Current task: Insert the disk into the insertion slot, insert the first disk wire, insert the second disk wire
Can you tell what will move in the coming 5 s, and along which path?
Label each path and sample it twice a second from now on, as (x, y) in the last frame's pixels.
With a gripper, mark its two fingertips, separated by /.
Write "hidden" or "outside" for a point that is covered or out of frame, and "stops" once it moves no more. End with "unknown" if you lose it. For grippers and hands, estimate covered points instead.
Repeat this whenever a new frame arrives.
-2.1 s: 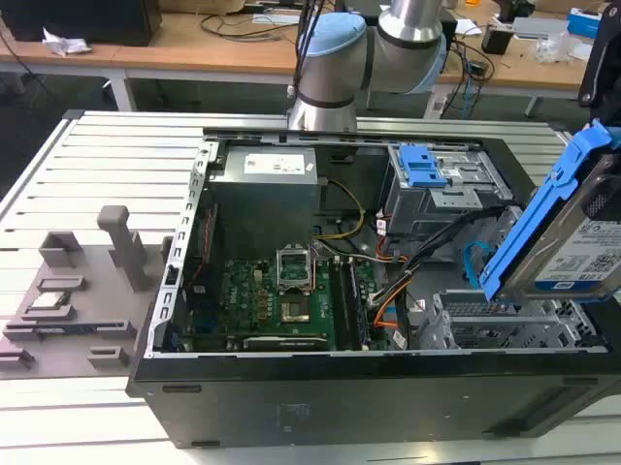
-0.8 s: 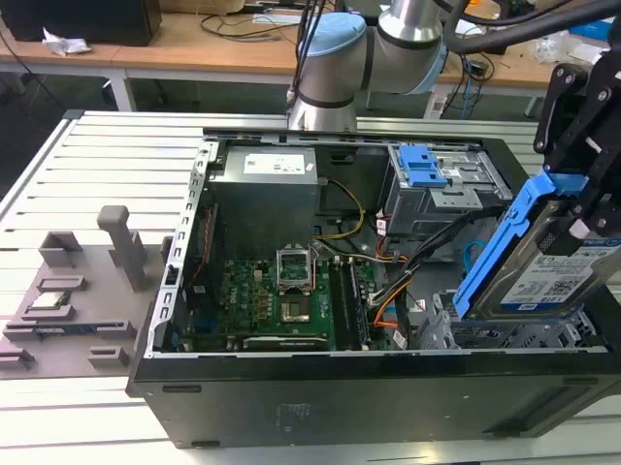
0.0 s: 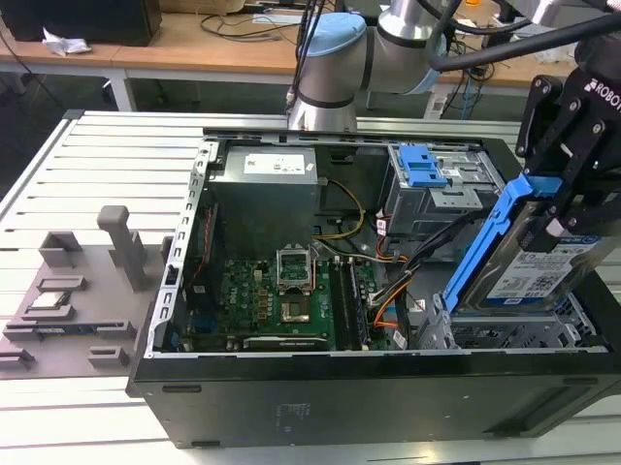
hard disk in blue caddy: (540, 252) (534, 260) (528, 269) (521, 278) (512, 291) (489, 324) (479, 337) stops
black Robotiq gripper: (535, 248)/(530, 234) (528, 257)/(523, 244) (521, 267)/(516, 253) (514, 276)/(509, 263) (508, 284)/(502, 269) (508, 287)/(494, 265) (506, 286)/(492, 265) (502, 280)/(494, 267) (500, 276)/(496, 268) (500, 276)/(496, 268) (515, 273)/(510, 265)

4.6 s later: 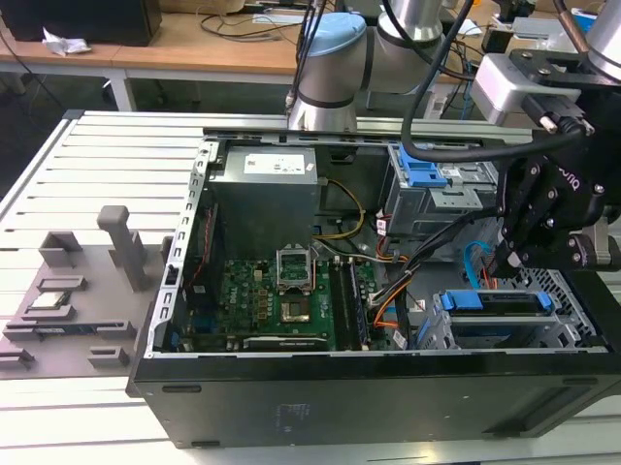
black Robotiq gripper: (500, 276)/(496, 268) (518, 272)/(514, 264) (524, 266)/(519, 258) (521, 258)/(516, 250) (524, 263)/(512, 247) (521, 266)/(509, 250) (518, 271)/(506, 255) (515, 277)/(504, 262) (517, 282)/(507, 269) (520, 288)/(511, 277) (523, 293)/(516, 284)

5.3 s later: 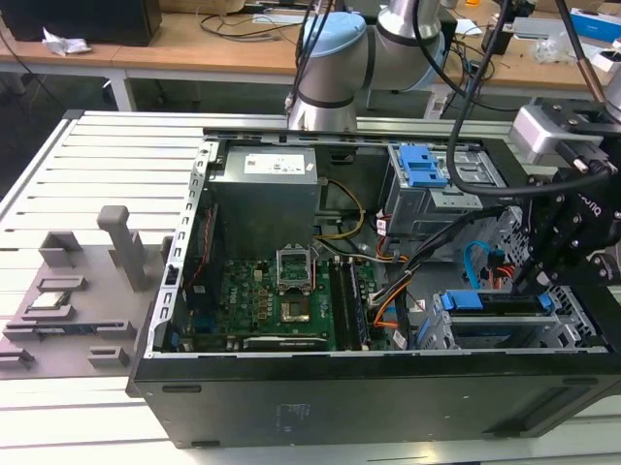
black Robotiq gripper: (525, 296)/(518, 289) (522, 300)/(515, 292) (521, 300)/(514, 292) (519, 299)/(512, 291) (517, 301)/(511, 293) (518, 303)/(510, 293) (520, 302)/(512, 291) (525, 292)/(518, 282) (531, 281)/(524, 273) (537, 272)/(530, 264) (539, 270)/(532, 263)

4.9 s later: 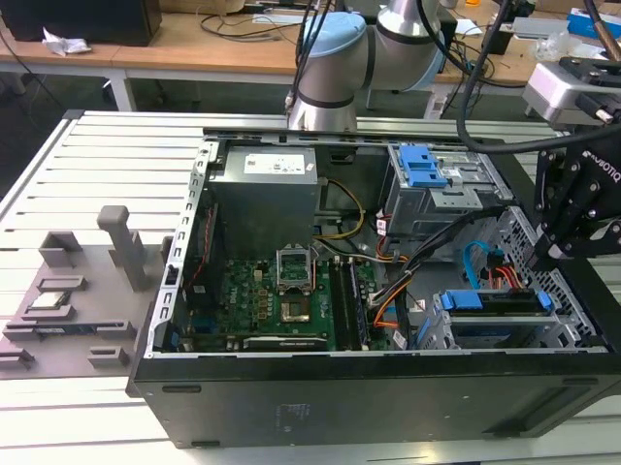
black Robotiq gripper: (539, 270)/(532, 263) (539, 270)/(532, 263) (541, 273)/(531, 260) (544, 277)/(530, 255) (527, 270)/(514, 249) (503, 266)/(491, 247) (495, 268)/(485, 251) (493, 273)/(483, 259) (498, 286)/(488, 274) (498, 293)/(489, 282) (498, 297)/(490, 287)

